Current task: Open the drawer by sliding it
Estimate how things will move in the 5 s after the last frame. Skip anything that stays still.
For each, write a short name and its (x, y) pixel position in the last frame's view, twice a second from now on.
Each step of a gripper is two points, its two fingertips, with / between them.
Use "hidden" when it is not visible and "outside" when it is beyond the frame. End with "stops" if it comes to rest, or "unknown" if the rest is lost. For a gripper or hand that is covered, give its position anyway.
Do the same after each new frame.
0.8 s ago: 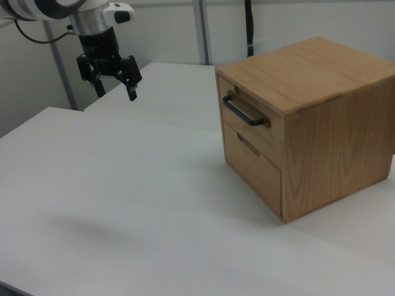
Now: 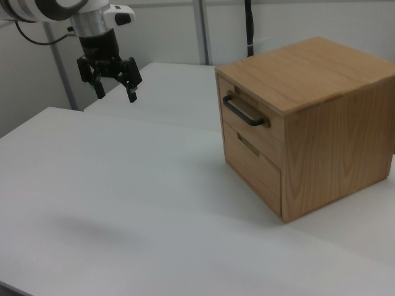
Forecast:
wooden drawer with black handle: (267, 116) (267, 116) (267, 116) (267, 116) (267, 116) (267, 116) (267, 116) (267, 116) (267, 116) (265, 117) (257, 120)
gripper: (133, 101)/(104, 98) (133, 101)/(104, 98) (134, 101)/(104, 98) (131, 105)/(102, 102) (142, 105)/(113, 101) (153, 111)/(142, 96) (189, 111)/(195, 83) (216, 119)/(223, 101) (229, 118)/(237, 102) (235, 120)/(241, 108) (237, 118)/(240, 111)

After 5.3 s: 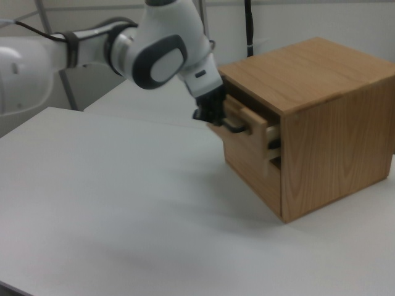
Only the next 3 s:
wooden drawer with black handle: (253, 122) (224, 125) (196, 128) (190, 129) stops
wooden cabinet: (307, 125) (288, 119) (269, 113) (265, 111) stops
gripper: (219, 125)/(223, 118) (174, 141)/(177, 135) (144, 143)/(147, 137) (130, 137)/(133, 121) (132, 122)/(131, 102) (131, 109)/(114, 96) (140, 110)/(113, 103)

